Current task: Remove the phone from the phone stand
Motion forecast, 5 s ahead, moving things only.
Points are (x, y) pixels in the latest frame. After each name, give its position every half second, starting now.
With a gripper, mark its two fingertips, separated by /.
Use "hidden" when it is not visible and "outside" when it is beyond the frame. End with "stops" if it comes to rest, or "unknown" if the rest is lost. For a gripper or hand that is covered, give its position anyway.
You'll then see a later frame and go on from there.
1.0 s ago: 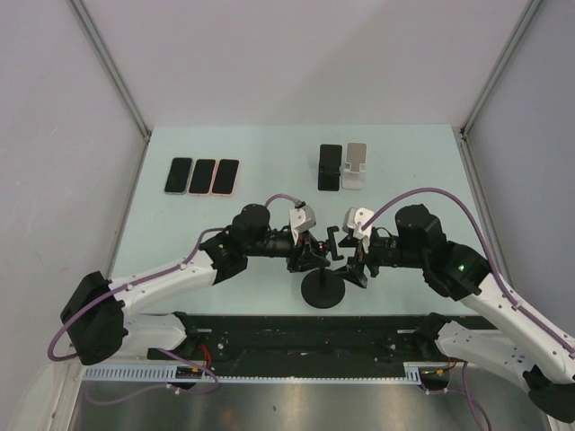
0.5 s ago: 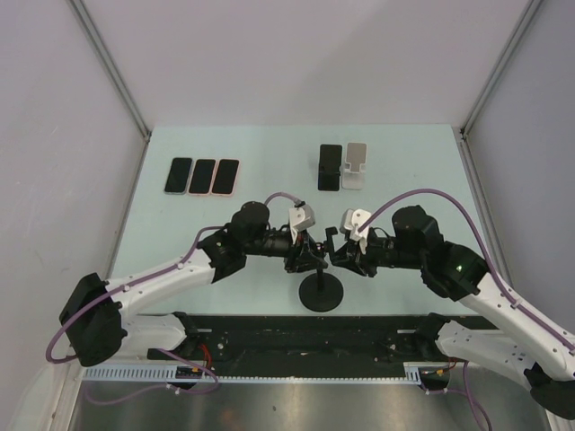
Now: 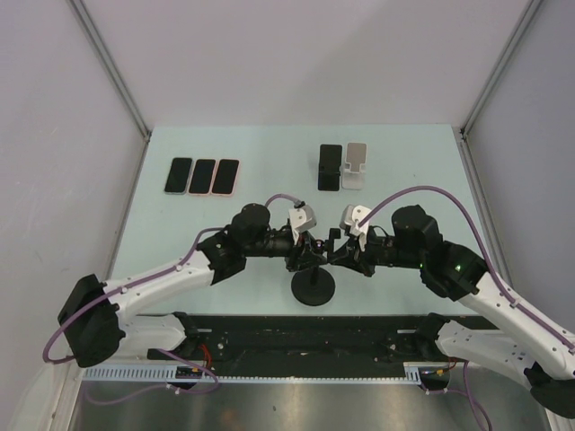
black round-base phone stand: (316, 268) (332, 250) (387, 191) (397, 170) (390, 160) stops
robot's left gripper: (326, 251)/(328, 261) (287, 200)/(310, 227) (193, 189)/(229, 194) (179, 203)/(215, 203) (179, 203)/(215, 203) (181, 203)/(216, 203) (182, 203)/(217, 204) (178, 202)/(214, 202) (161, 210)/(198, 207) (153, 214)/(189, 210) (144, 212)/(180, 205)
robot's right gripper: (331, 258)/(331, 257) (345, 236)/(345, 235) (395, 179)/(395, 179) (402, 156)/(402, 156) (394, 146)/(394, 146) (386, 145)/(386, 145) (378, 140)/(397, 141) (398, 121)/(435, 126) (476, 182)/(519, 194) (443, 222)/(482, 231) (442, 223)/(481, 231)

